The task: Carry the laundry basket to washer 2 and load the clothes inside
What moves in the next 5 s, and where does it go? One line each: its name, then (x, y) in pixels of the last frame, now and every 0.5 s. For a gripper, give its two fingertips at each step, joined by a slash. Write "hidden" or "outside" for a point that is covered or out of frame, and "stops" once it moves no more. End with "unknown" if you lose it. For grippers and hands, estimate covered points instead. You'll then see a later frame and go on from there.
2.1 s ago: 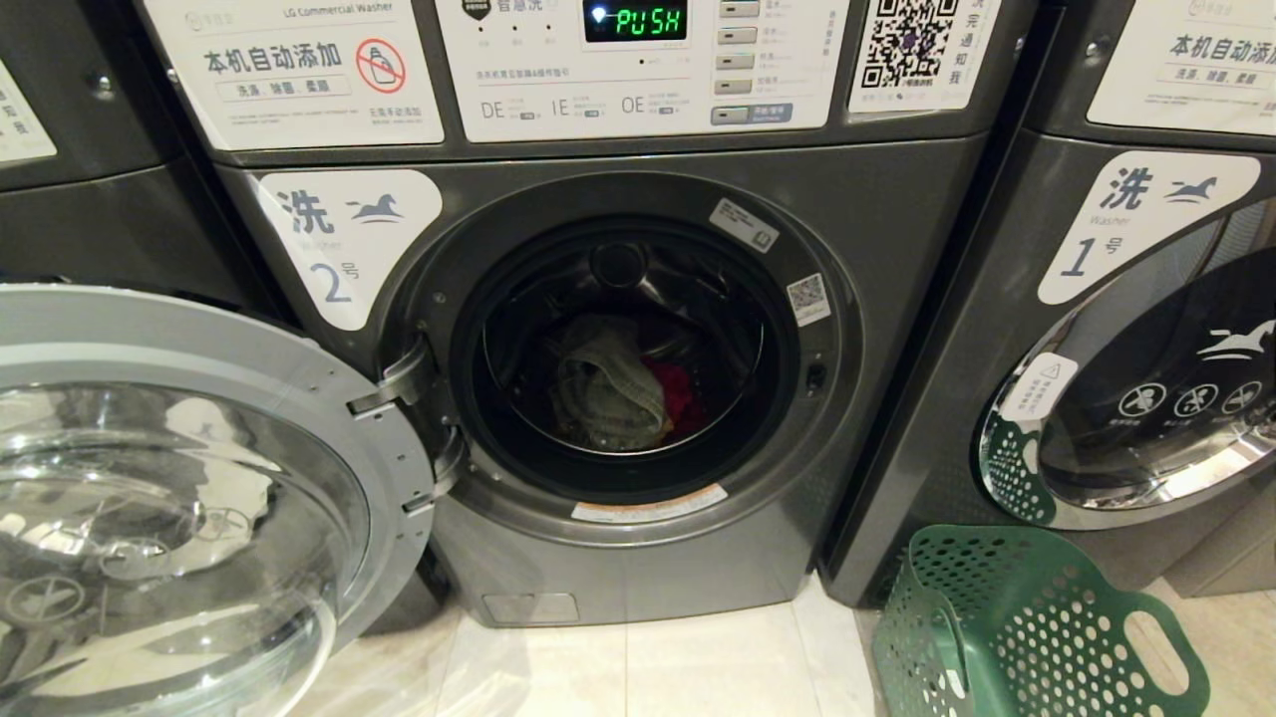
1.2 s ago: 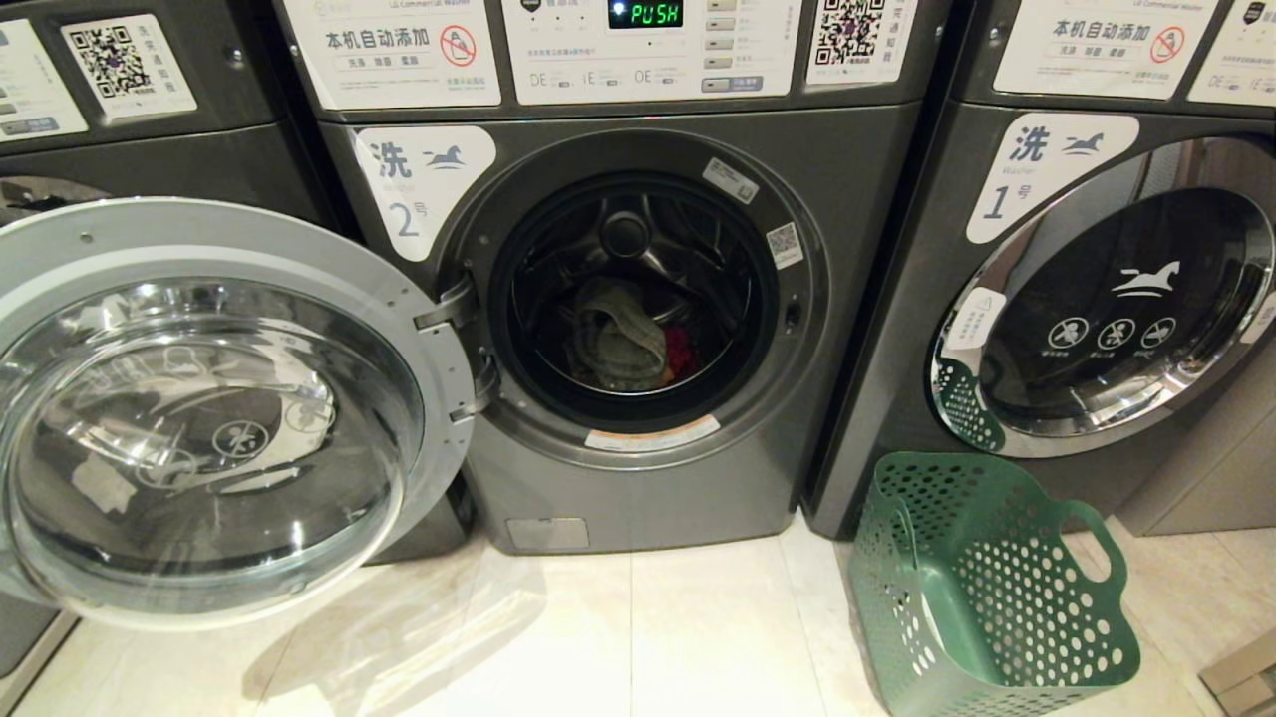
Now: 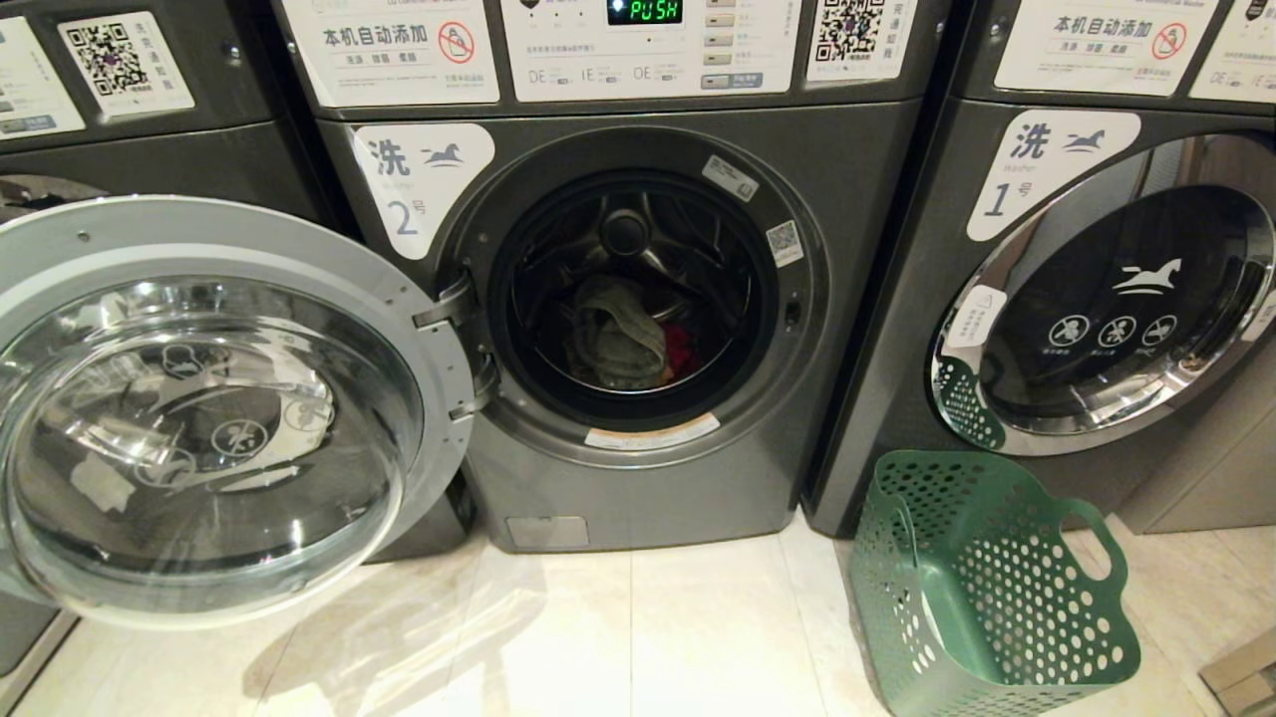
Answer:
round glass washer door: (209, 410) (207, 406) (207, 406) (213, 449) (357, 464) (593, 395) (639, 317) (636, 299) stops
robot's left gripper: outside (5, 114)/(10, 114) (63, 224)/(67, 223) (82, 270)/(85, 269) (186, 298)/(189, 295) (618, 235)/(622, 234) (425, 79)/(429, 77) (454, 119)/(457, 118) (510, 170)/(513, 170) (449, 100)/(453, 100) (64, 167)/(70, 166)
robot's right gripper: outside outside outside outside outside outside outside outside/(1113, 496) (1226, 586)/(1229, 583) (947, 470)/(949, 469) (879, 379)/(881, 378)

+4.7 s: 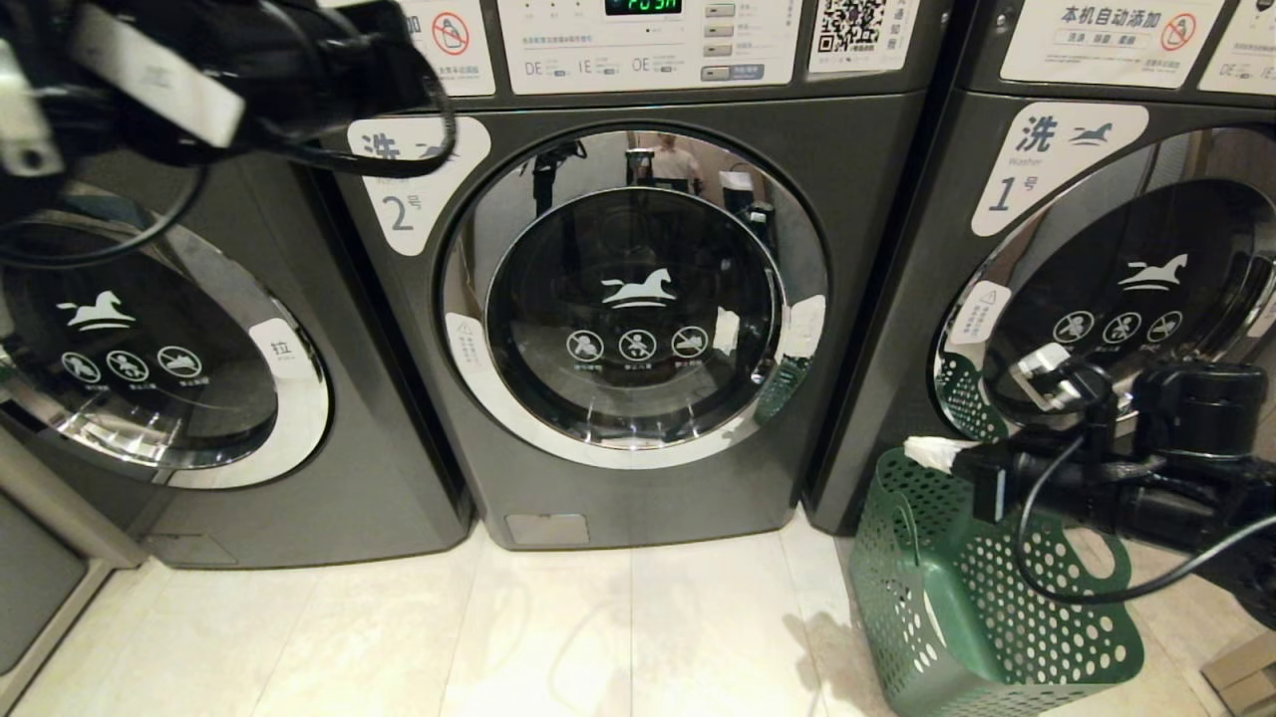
robot's left gripper: (380, 76)/(385, 75) outside outside outside outside outside outside outside outside outside outside
robot's right gripper: (912, 440)/(913, 439) (864, 375)/(867, 374) (823, 340)/(825, 339) (819, 322)/(821, 321) (809, 311)/(812, 311) (795, 321)/(797, 320) (796, 317)/(798, 317) (839, 398)/(841, 397) (1025, 584)/(1028, 583) (1216, 602)/(1221, 601) outside

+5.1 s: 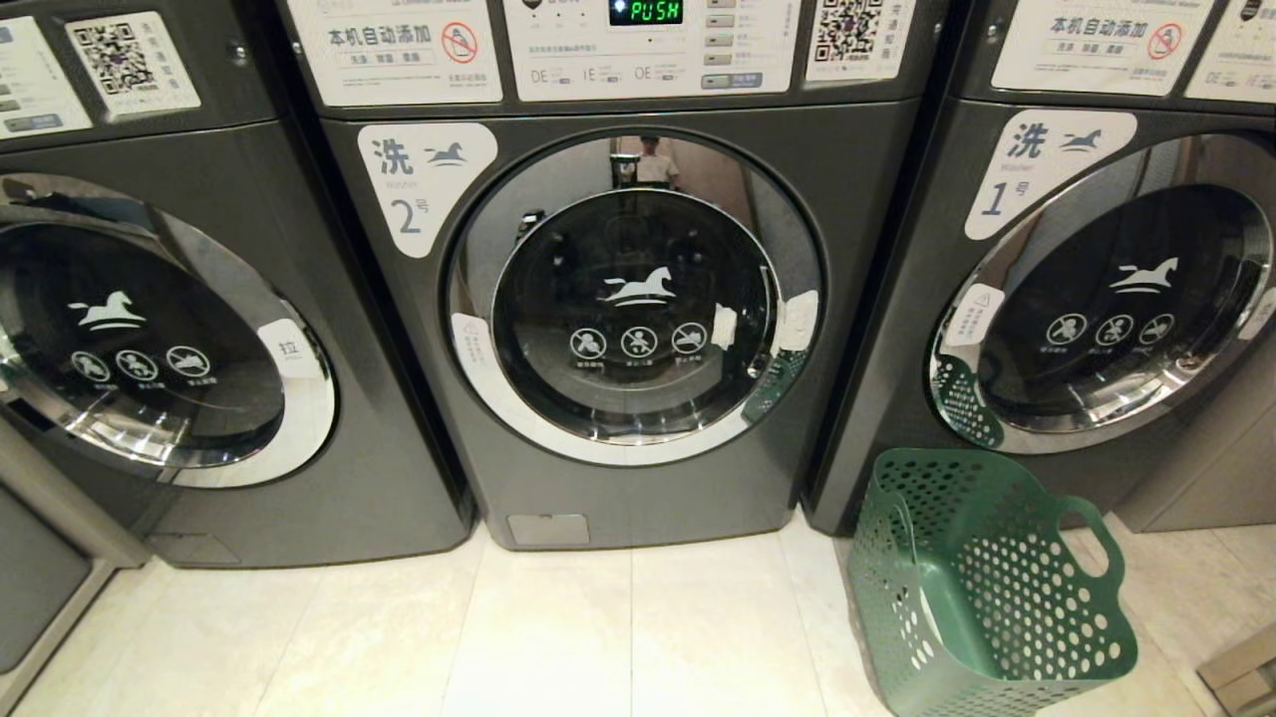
round glass washer door: (636, 299) (636, 299) (634, 312) (632, 326) (631, 331) (631, 352) (633, 394) (636, 434) (636, 457) stops
robot's right gripper: outside outside outside outside outside outside outside outside outside outside (1017, 369)/(1020, 366)

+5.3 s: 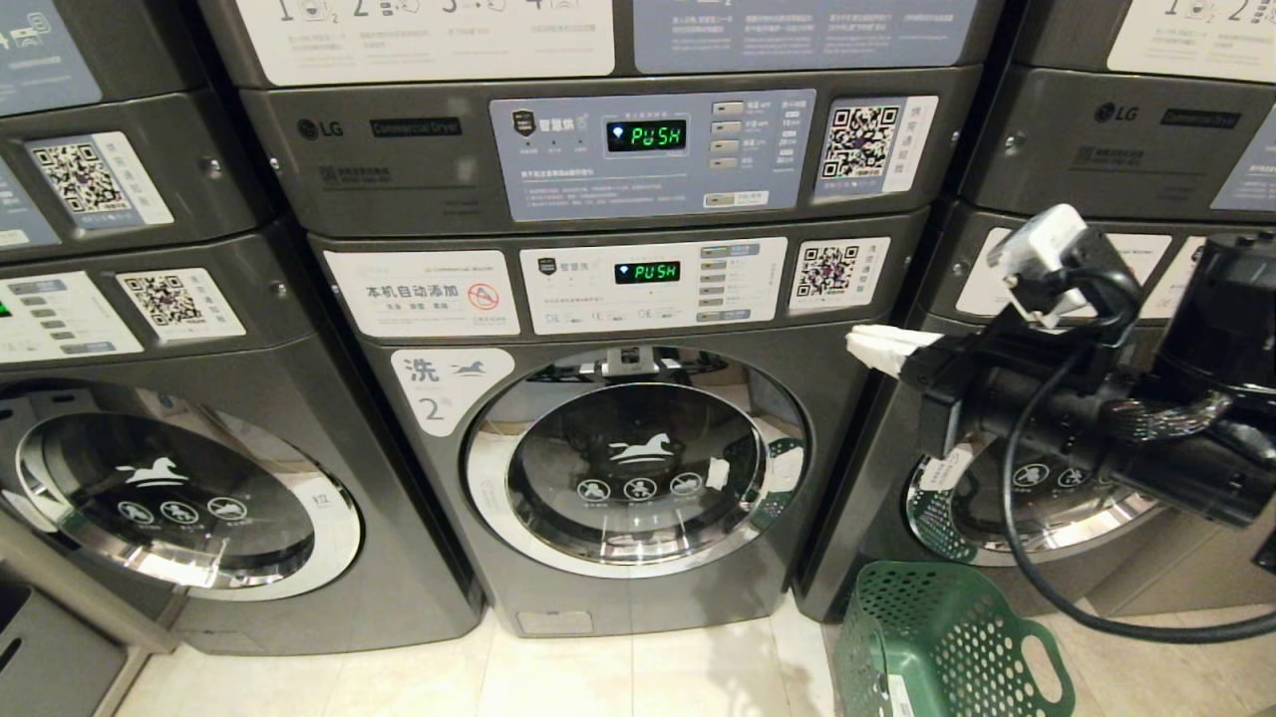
robot's right gripper: (861, 331)/(864, 329) (814, 314)/(817, 312) (766, 273)/(769, 271) (740, 280)/(743, 278) (720, 267)/(723, 266) (712, 268)/(715, 267) (716, 268)/(718, 267) (722, 274)/(725, 273) (731, 296)/(733, 294) (724, 324)/(727, 323) (720, 328)/(722, 327)

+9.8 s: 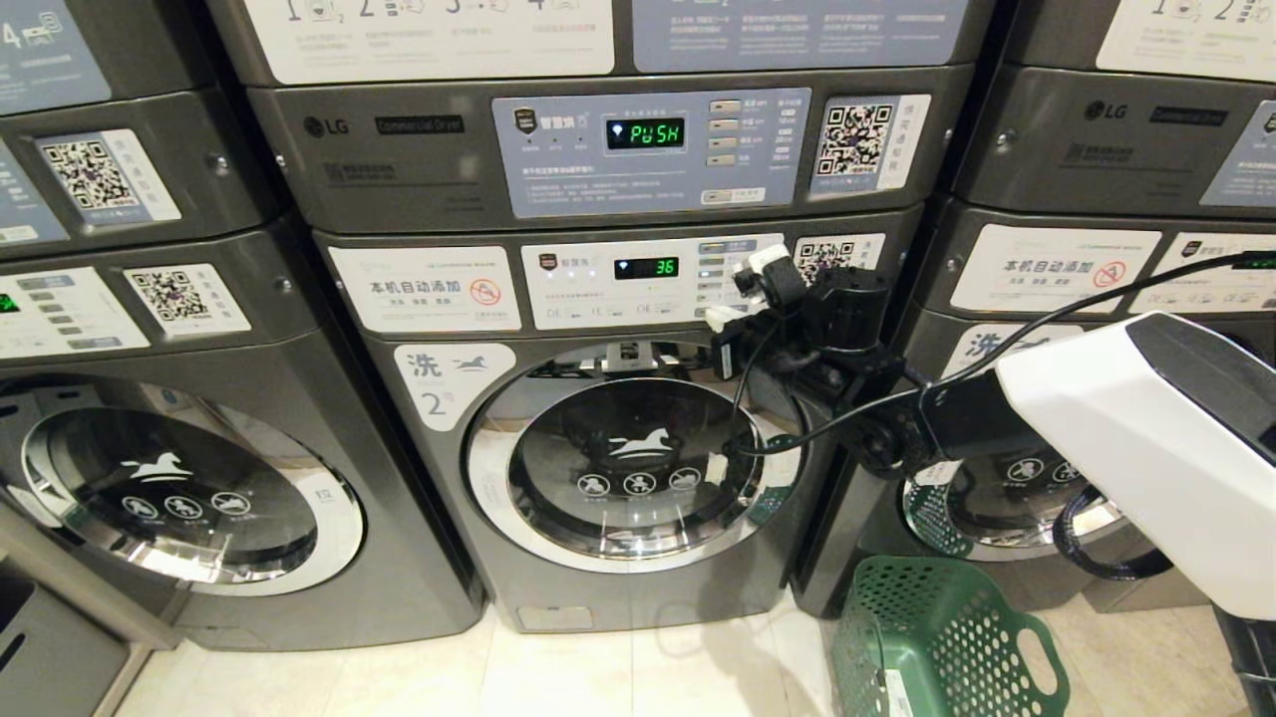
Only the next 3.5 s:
robot's right gripper: (715, 305)/(718, 304) (714, 312)/(716, 311) (722, 316)/(725, 315) (763, 378)/(766, 376) (1032, 443)/(1036, 442) outside outside outside

